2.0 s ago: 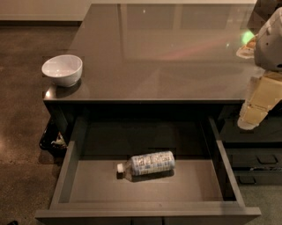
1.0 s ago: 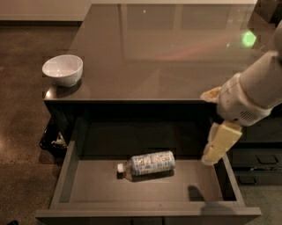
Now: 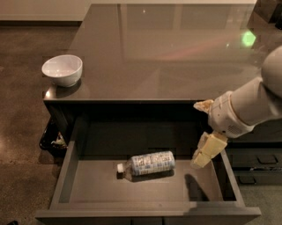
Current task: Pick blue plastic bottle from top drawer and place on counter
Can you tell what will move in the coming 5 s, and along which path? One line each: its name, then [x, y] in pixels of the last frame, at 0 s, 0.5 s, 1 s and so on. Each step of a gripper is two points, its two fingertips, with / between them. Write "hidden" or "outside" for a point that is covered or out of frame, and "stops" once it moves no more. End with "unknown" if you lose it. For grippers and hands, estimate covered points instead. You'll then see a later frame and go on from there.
robot gripper with yellow fingers: [195, 106]/[195, 166] [188, 116]/[184, 169] [182, 122]/[179, 172] [173, 122]/[170, 171] [165, 126]/[162, 173] [166, 131]/[162, 176] [166, 136]/[162, 180] [161, 137]/[156, 182] [153, 133]/[149, 180] [150, 130]/[147, 178] [155, 134]/[150, 183]

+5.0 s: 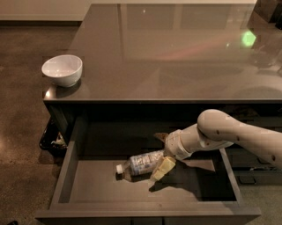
clear plastic bottle with blue label: [146, 164] [147, 163] [148, 159] [149, 154] [149, 134] [150, 126] [152, 98] [162, 75] [163, 69] [160, 73] [158, 73]
robot gripper with yellow fingers: [155, 134]/[150, 183] [153, 139]/[150, 176] [154, 140]/[152, 169] [156, 138]/[156, 163] [159, 118]/[158, 145] [160, 110]/[159, 137] [162, 83]/[161, 110] [172, 61]/[168, 85] [173, 56]/[169, 78] [169, 61]/[167, 81] [168, 61]/[165, 80]

